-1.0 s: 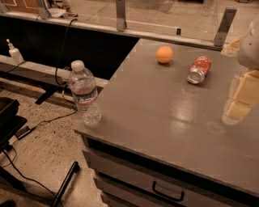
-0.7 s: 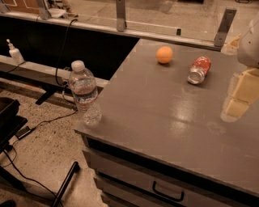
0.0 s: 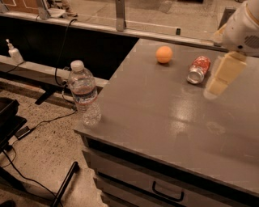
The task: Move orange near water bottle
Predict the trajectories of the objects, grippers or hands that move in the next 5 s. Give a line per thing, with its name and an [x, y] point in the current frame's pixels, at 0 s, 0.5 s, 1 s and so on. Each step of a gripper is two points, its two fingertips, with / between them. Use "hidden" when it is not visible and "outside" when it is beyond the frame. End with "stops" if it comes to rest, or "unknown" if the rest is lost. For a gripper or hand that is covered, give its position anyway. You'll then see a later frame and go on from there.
orange: [164, 55] [164, 55] [164, 55] [164, 55] [164, 55] [164, 55] [164, 55] [164, 55] [168, 53] [177, 63] [185, 74]
robot gripper: [208, 96]/[211, 38] [187, 70]/[203, 23] [173, 57]/[196, 19] [166, 57]/[191, 27] [158, 59]/[182, 34] [153, 61]/[172, 39] [155, 60]/[167, 43] [156, 58]/[162, 48] [161, 57]/[166, 45] [169, 68]/[175, 53] [178, 80]/[184, 61]

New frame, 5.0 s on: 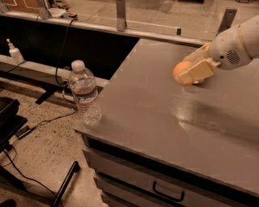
orange: [185, 74] [183, 74] [172, 82] [156, 91] [144, 99] [133, 103] [129, 105] [121, 105] [115, 105] stops
robot gripper: [178, 80]/[184, 61] [175, 81]/[182, 62] [166, 88]/[170, 70] [151, 99]/[153, 80] [140, 107]/[141, 87] [129, 113]/[129, 91] [126, 115]/[125, 93] [117, 115]/[117, 92] [110, 115]/[111, 92] stops

